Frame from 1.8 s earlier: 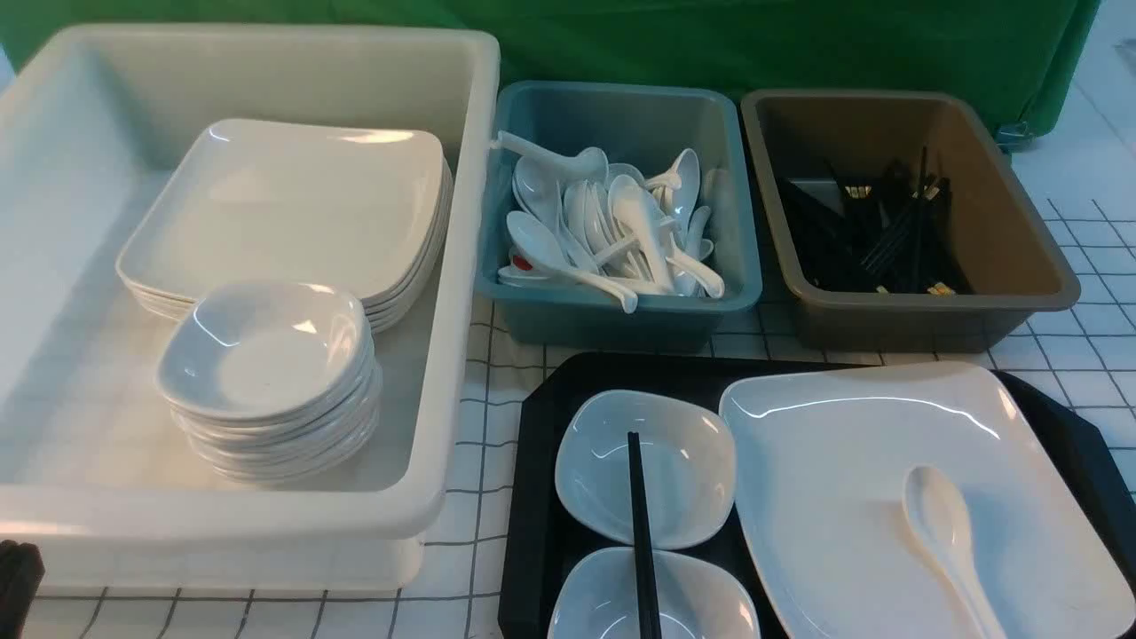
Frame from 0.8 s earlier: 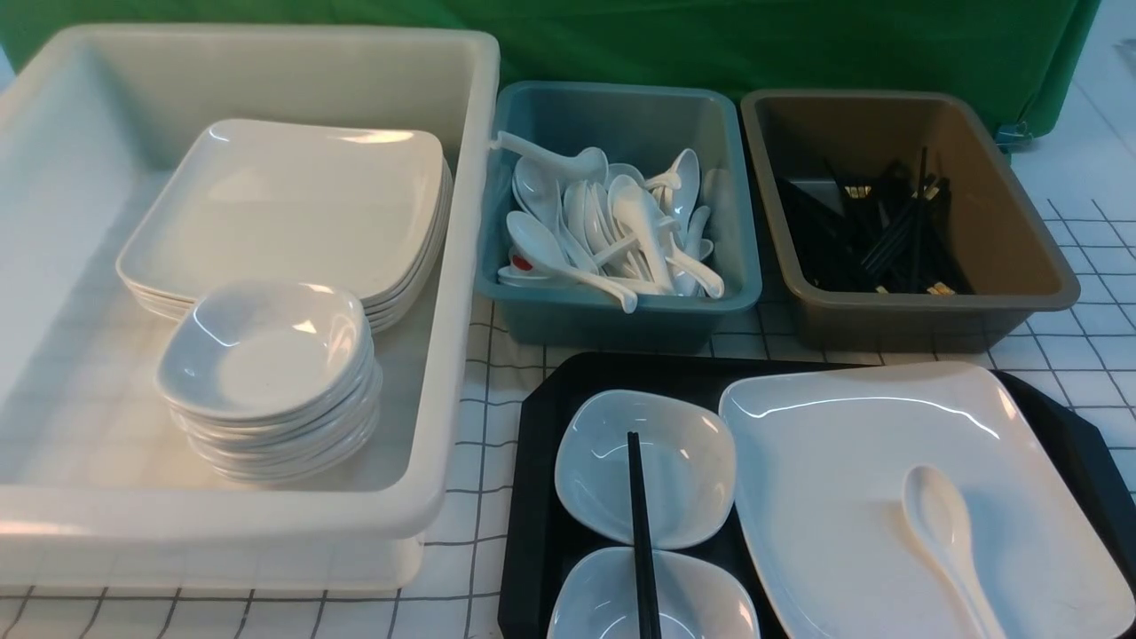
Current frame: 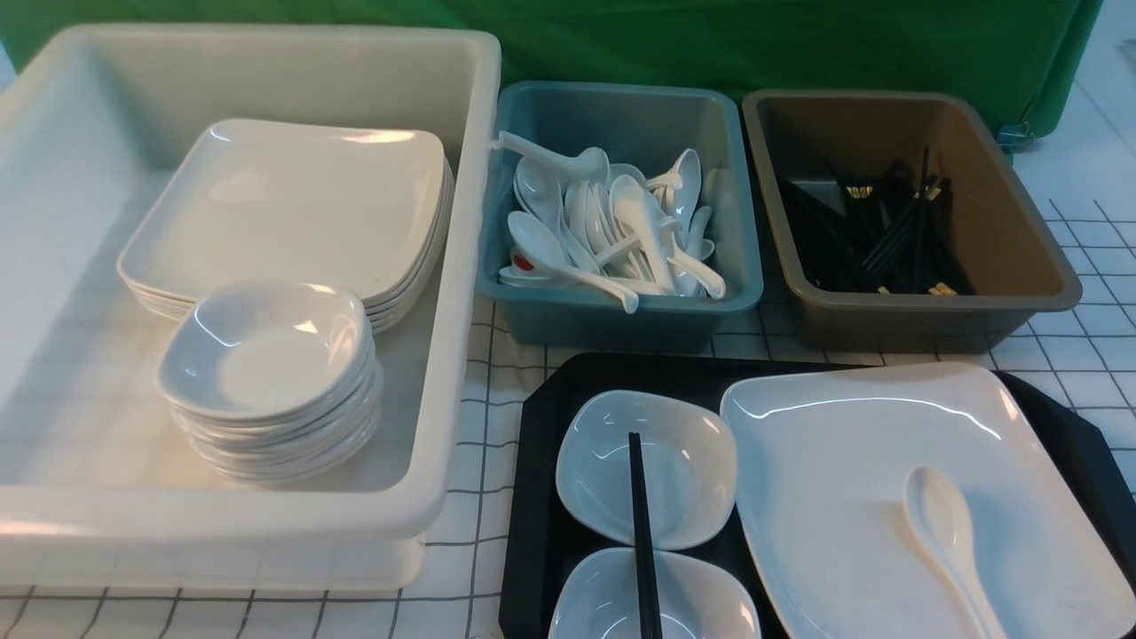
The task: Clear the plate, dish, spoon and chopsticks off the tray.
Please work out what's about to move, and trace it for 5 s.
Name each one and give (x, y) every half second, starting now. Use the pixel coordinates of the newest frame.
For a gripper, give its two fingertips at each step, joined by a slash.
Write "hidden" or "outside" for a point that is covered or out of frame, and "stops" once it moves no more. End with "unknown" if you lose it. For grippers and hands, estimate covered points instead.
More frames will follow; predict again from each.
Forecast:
white soup spoon: (950, 550) (950, 550) (950, 550) (950, 550) (937, 495) (846, 287) (720, 129) (672, 203) stops
robot's left gripper: outside (252, 386)/(252, 386) (654, 565)/(654, 565) (784, 553)/(785, 553) (806, 519)/(807, 520) (574, 200)/(576, 200) (475, 182)/(477, 183) (650, 453)/(652, 454) (671, 557)/(683, 562) (598, 550)/(644, 575) outside
robot's right gripper: outside outside (1045, 596)/(1045, 596) (985, 622)/(1037, 606) (971, 623)/(989, 618) (835, 295)/(852, 292) (680, 150)/(710, 151) (785, 123)/(800, 121) (1008, 345)/(1025, 338) (1001, 434)/(1040, 420) (980, 415)/(1019, 402)

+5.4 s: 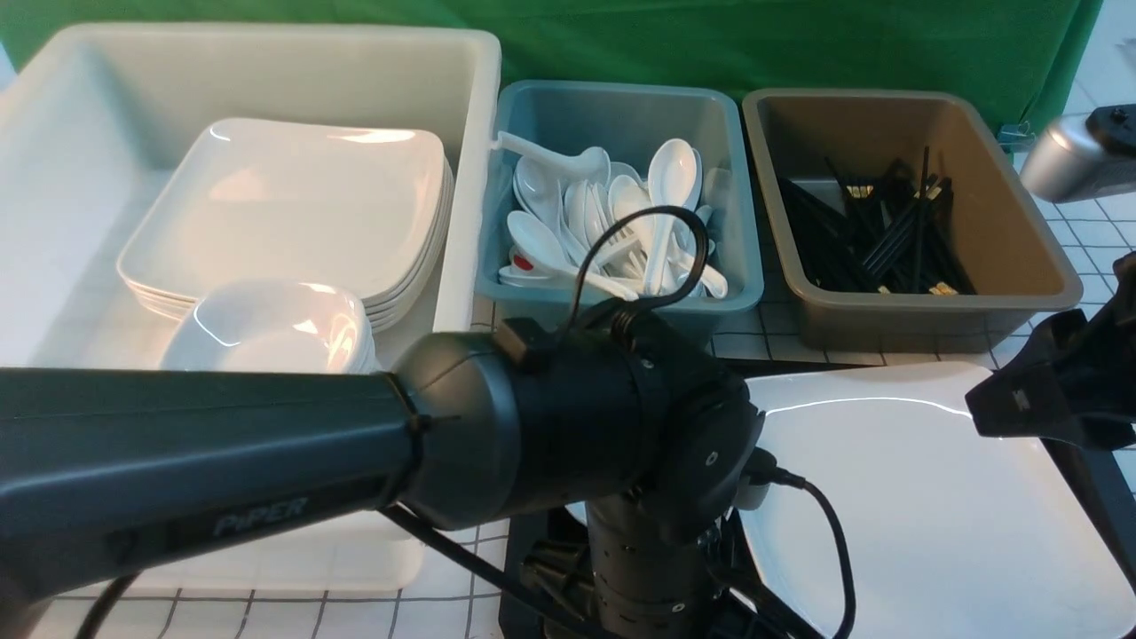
black chopsticks: hidden hidden hidden (894, 271) (925, 128) (895, 168) (898, 219) stops
robot's left gripper: outside outside outside (891, 249)/(907, 255) (916, 159)/(929, 162) (875, 189)/(890, 193) (815, 221)/(862, 239) (808, 155)/(809, 156) (648, 433)/(649, 434) (599, 535)/(621, 558) (581, 552)/(633, 608)
robot's right gripper: (979, 412)/(1018, 400) (979, 412)/(1018, 399) (989, 416)/(1027, 400) outside outside outside outside outside outside (1039, 374)/(1050, 368) (1024, 408)/(1035, 401)

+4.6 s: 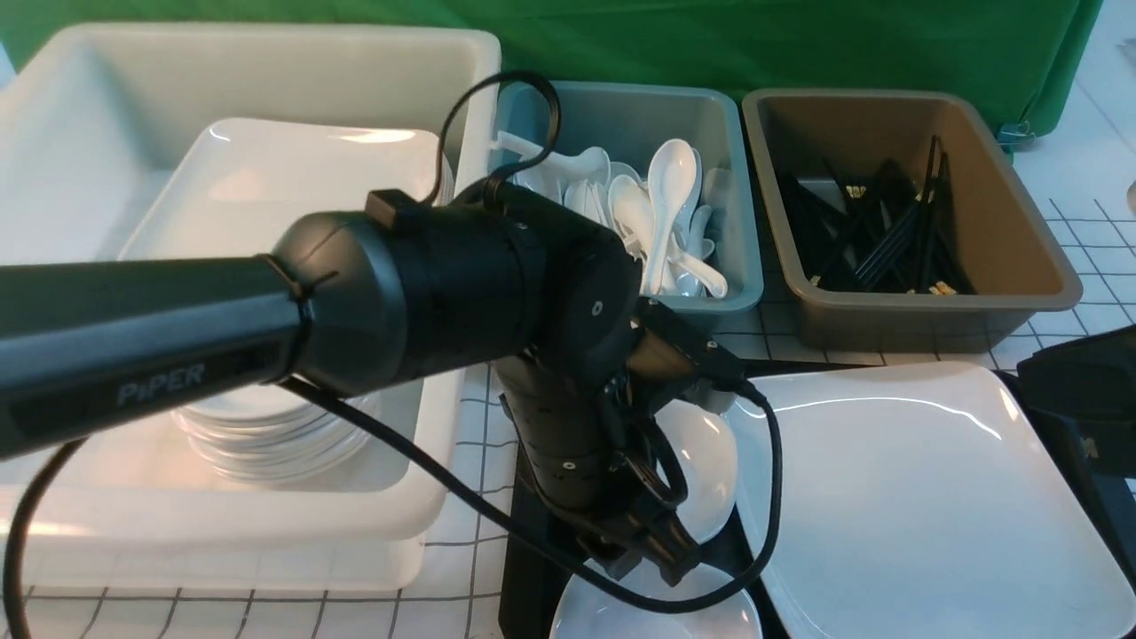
small white dish: (653, 616) (653, 616) (664, 621) (647, 453) (564, 349) (382, 341) (249, 340) (263, 344) stops
robot's left gripper: (601, 527)/(631, 559) (580, 559)/(633, 614) (600, 601)/(621, 620) (639, 532)/(643, 534) (313, 141)/(317, 141) (141, 275)/(144, 272) (137, 365)/(179, 337) (226, 205)/(240, 204) (680, 471)/(685, 480) (668, 505)/(704, 585) (677, 530)/(698, 578)
robot's right gripper: (1032, 381)/(1044, 375) (1019, 457)/(1028, 447) (1001, 504)/(1008, 492) (998, 479)/(1006, 469) (925, 320)/(930, 308) (614, 334)/(620, 320) (582, 205)/(596, 191) (918, 266)/(922, 263) (1069, 391)/(1069, 391) (1053, 389)/(1053, 389) (974, 406)/(974, 406)

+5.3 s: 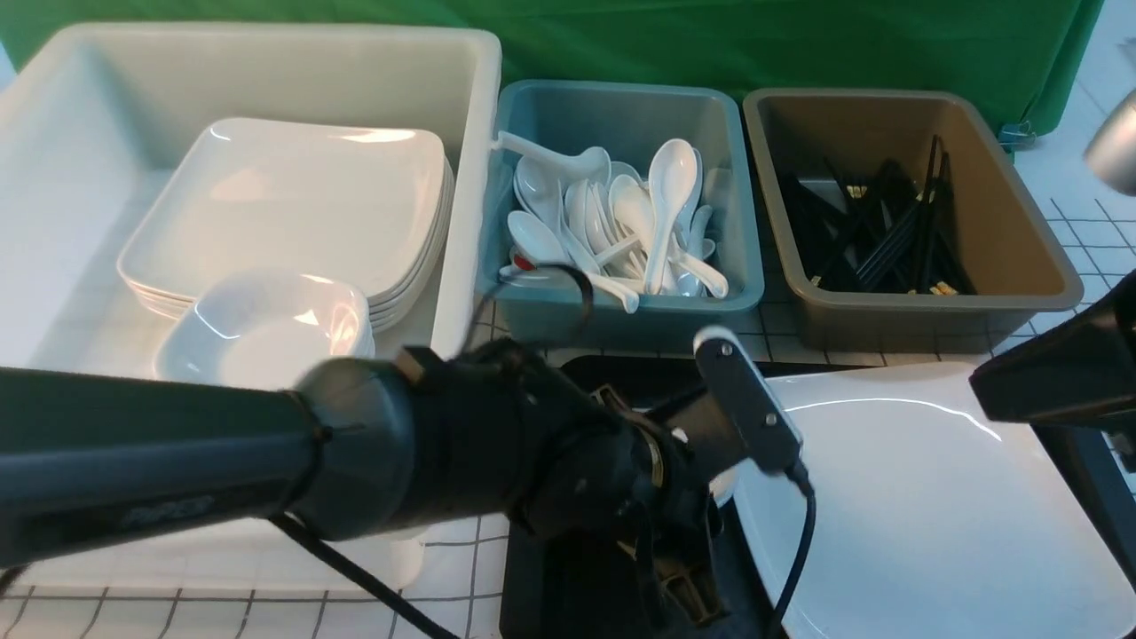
small white dish: (653, 454) (646, 149) (202, 263) (249, 328) (261, 334) (261, 334) hidden hidden (261, 334) stops
large white square plate: (923, 511) (923, 511) (923, 511) (923, 511) (923, 511) (923, 511) (923, 511) (902, 510) (880, 508) (820, 444) (647, 257)
robot's left gripper: (699, 520)/(704, 531) (664, 174)/(668, 178) (260, 256)/(264, 258) (274, 290)/(324, 313) (556, 231)/(571, 233) (739, 384)/(769, 390) (708, 404)/(772, 418) (728, 417)/(757, 423) (753, 398)/(761, 400) (740, 264)/(743, 265) (601, 63)/(605, 64)
robot's right gripper: (989, 391)/(989, 391) (1024, 153)/(1024, 153) (640, 158)/(640, 158) (591, 195)/(592, 195) (950, 165)/(950, 165) (1129, 306)/(1129, 306) outside outside outside outside (1074, 202)/(1075, 201)

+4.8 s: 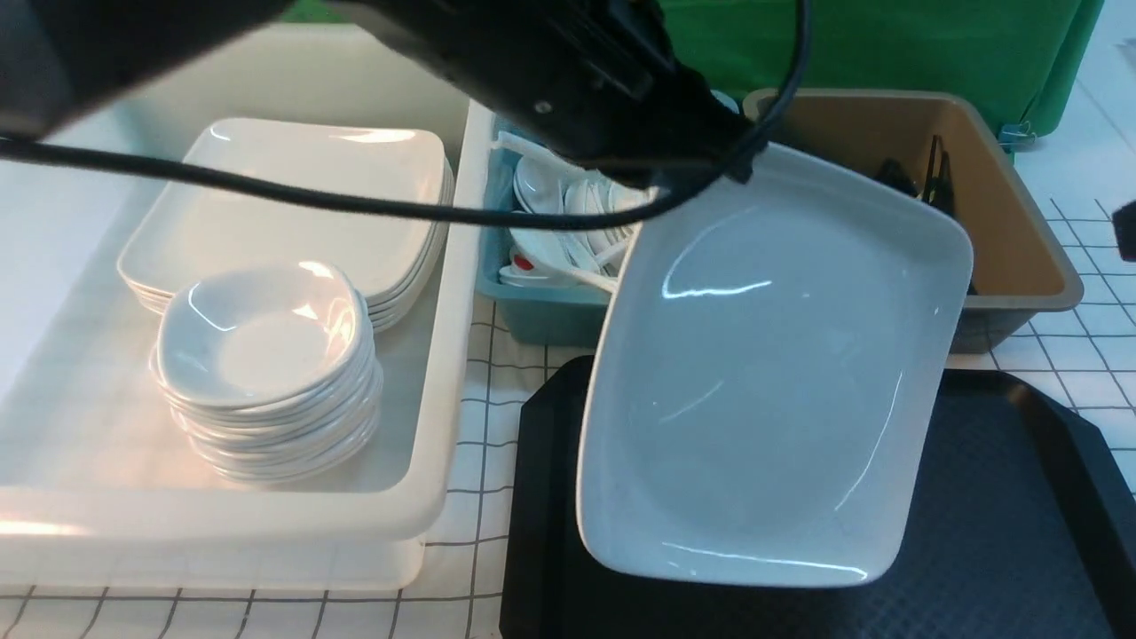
large white square plate: (769, 369) (465, 89) (397, 112) (329, 135) (261, 158) (275, 188) (288, 206) stops
robot's left gripper: (691, 159)/(695, 161) outside outside (105, 104)/(107, 100) (93, 149)/(96, 146) (100, 223)/(138, 191) (53, 178)/(99, 155) (347, 125)/(347, 126) (141, 378)/(141, 378) (149, 422)/(151, 423) (144, 413)/(146, 414)
robot's right gripper: (1132, 232)/(1132, 231) (975, 122)/(975, 121) (660, 5)/(661, 5) (574, 57)/(574, 56) (559, 22)/(560, 21) (554, 29)/(555, 29) (565, 25)/(566, 25) outside outside outside outside

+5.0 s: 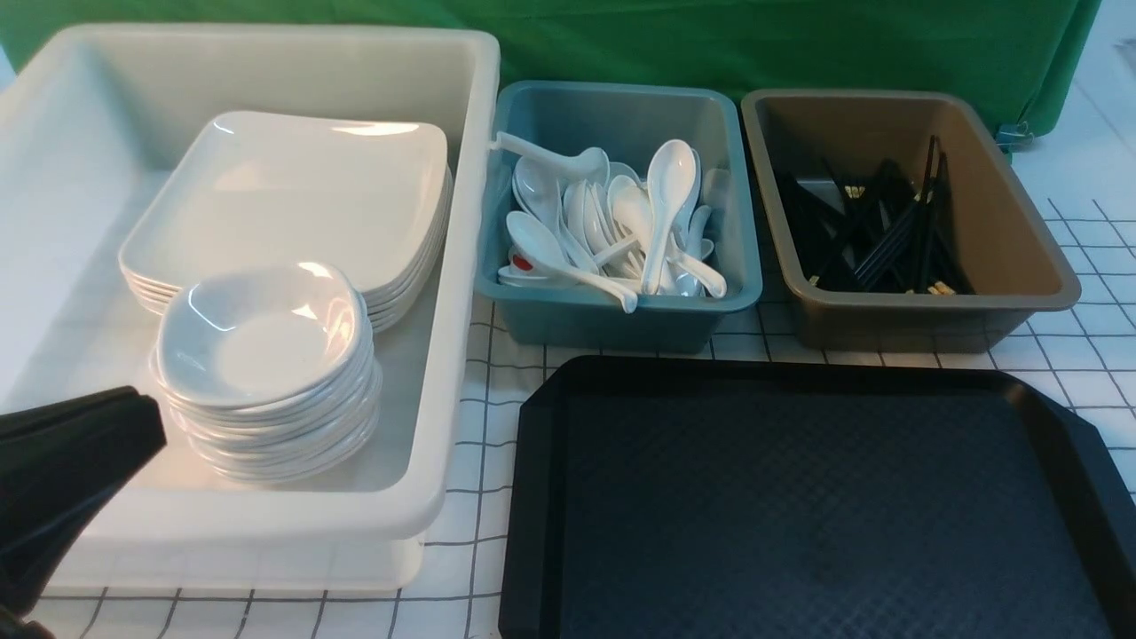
robot's left gripper: (144, 413)/(146, 414) (85, 395)/(88, 396) outside (3, 564)/(7, 564) stops

